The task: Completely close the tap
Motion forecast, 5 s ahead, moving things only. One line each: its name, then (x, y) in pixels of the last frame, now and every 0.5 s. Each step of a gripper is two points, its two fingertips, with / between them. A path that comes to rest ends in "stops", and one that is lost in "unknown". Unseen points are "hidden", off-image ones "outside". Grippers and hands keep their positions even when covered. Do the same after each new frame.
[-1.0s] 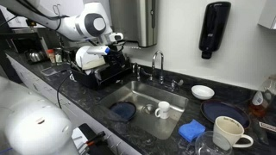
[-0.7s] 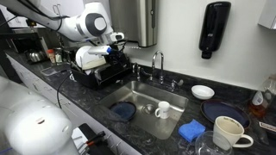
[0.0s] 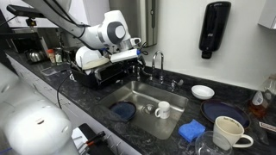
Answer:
gripper: (142, 72)/(129, 75) (160, 67)/(147, 73) (162, 69)/(150, 75) (167, 73)/(156, 79) (170, 77)/(166, 80) (177, 79)/(177, 79) (181, 80)/(181, 80) (182, 80)/(182, 80) (182, 79)/(182, 79) (180, 81)/(180, 81) (180, 81)/(180, 81)

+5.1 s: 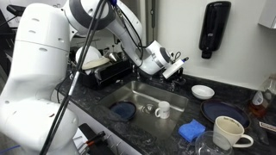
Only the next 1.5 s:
gripper: (180, 80)/(180, 81) (187, 84)/(186, 84) (183, 87)/(183, 87) (183, 77)/(182, 77)

